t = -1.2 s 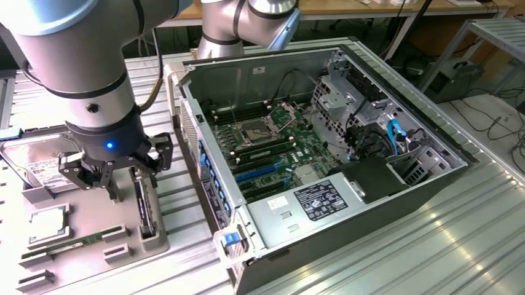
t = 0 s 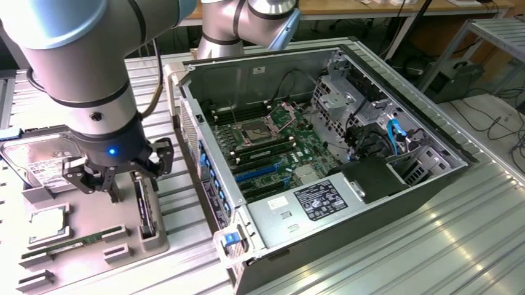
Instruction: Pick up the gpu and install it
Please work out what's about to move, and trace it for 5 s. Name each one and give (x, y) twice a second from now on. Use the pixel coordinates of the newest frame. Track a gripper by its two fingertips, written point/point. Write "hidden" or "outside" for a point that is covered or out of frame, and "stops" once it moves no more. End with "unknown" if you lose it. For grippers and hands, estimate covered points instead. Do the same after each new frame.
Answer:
gripper: (154, 188)/(119, 198) (155, 189)/(119, 199) (155, 190)/(120, 200) (156, 193)/(121, 203) (157, 195)/(122, 204) (157, 195)/(122, 205) (157, 195)/(122, 205) (158, 196)/(123, 206) (156, 198)/(127, 207) (156, 200)/(131, 207) (156, 200)/(132, 207)

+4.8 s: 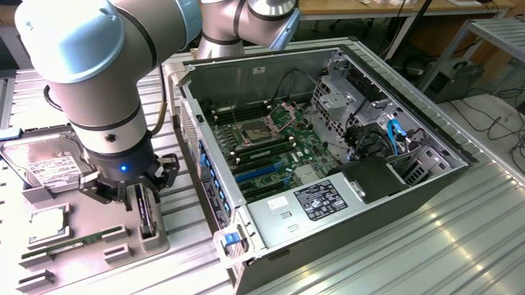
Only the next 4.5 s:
slim graphics card: (144, 205) (144, 205) (144, 205) (144, 205) (143, 203) (142, 201) (139, 197) (137, 192) (135, 187) (133, 183)
gripper: (157, 200)/(132, 207) (153, 201)/(136, 206) (151, 202)/(140, 205) (151, 202)/(140, 205) (151, 202)/(140, 205) (149, 198)/(138, 201) (147, 193)/(136, 196) (146, 188)/(134, 191) (144, 183)/(132, 186) (143, 179)/(130, 182)

